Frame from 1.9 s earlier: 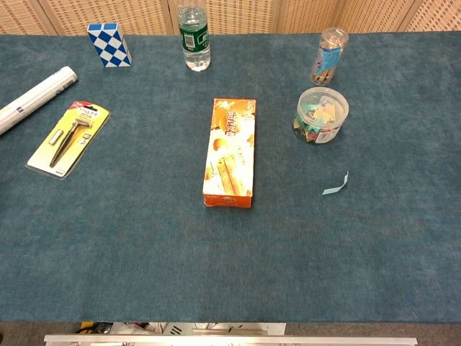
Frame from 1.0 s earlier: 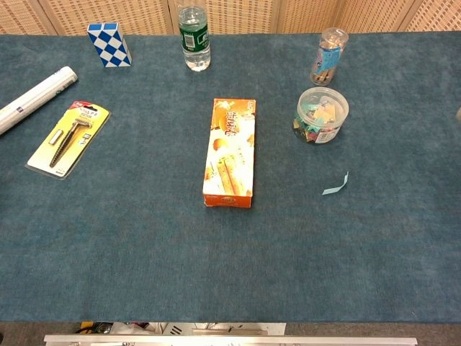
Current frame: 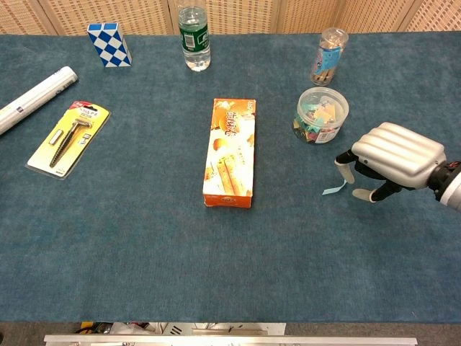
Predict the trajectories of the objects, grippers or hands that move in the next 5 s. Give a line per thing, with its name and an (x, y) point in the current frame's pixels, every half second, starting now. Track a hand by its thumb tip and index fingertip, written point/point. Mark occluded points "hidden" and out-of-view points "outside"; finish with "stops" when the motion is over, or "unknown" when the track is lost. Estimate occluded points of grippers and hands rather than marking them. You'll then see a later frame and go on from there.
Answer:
light blue sticky note strip: (339, 187) (339, 187) (338, 187) (337, 187) (336, 185) (322, 172) (278, 145) (243, 146) (231, 150) (231, 151) (226, 148)
right robot hand: (354, 192)/(352, 182) (345, 193)/(341, 182) (336, 194)/(330, 183) (328, 194)/(324, 187) (326, 192)/(327, 188) (312, 181)/(316, 177) (269, 156)/(273, 152) (232, 154)/(236, 150) (219, 157)/(224, 152) (221, 157)/(225, 151) (224, 156)/(222, 139)

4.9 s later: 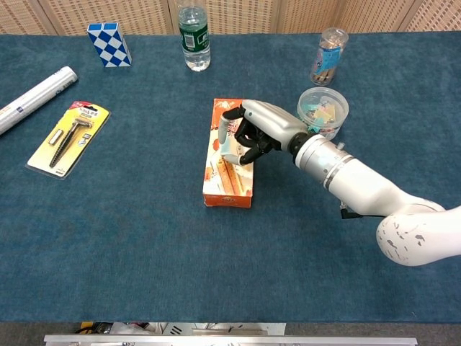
right robot hand: (223, 156)/(222, 142) (232, 155)/(221, 125) (267, 81)/(245, 92) (340, 44)/(318, 65) (419, 19)/(390, 46) (457, 31)/(428, 53) (460, 44)/(437, 61) (460, 43)/(443, 59) (460, 37)/(455, 52) (460, 37)/(460, 50) outside
left robot hand: outside outside outside (0, 115)/(17, 81) (61, 121)/(97, 90) (119, 132)/(165, 109) (159, 143)/(201, 127) (179, 148)/(220, 135) (180, 149)/(219, 137) (180, 151)/(218, 139) (187, 152)/(225, 140)

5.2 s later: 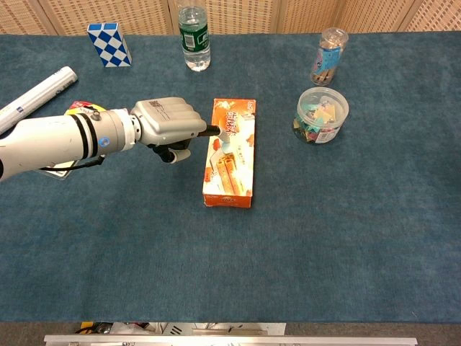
left robot hand: (189, 153)/(228, 141) (188, 151)/(226, 139) (188, 151)/(227, 139) (190, 148)/(227, 136) (192, 150)/(229, 138) (189, 146)/(228, 133) (183, 150)/(222, 138) (182, 149)/(220, 137) (183, 148)/(221, 135) (184, 153)/(223, 141) (168, 129)/(210, 107)

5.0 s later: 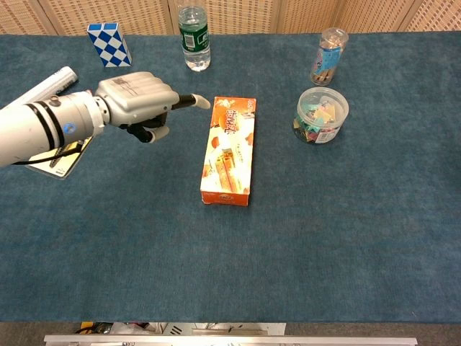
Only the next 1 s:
left robot hand: (168, 129)/(210, 107) (84, 109)/(108, 53) outside

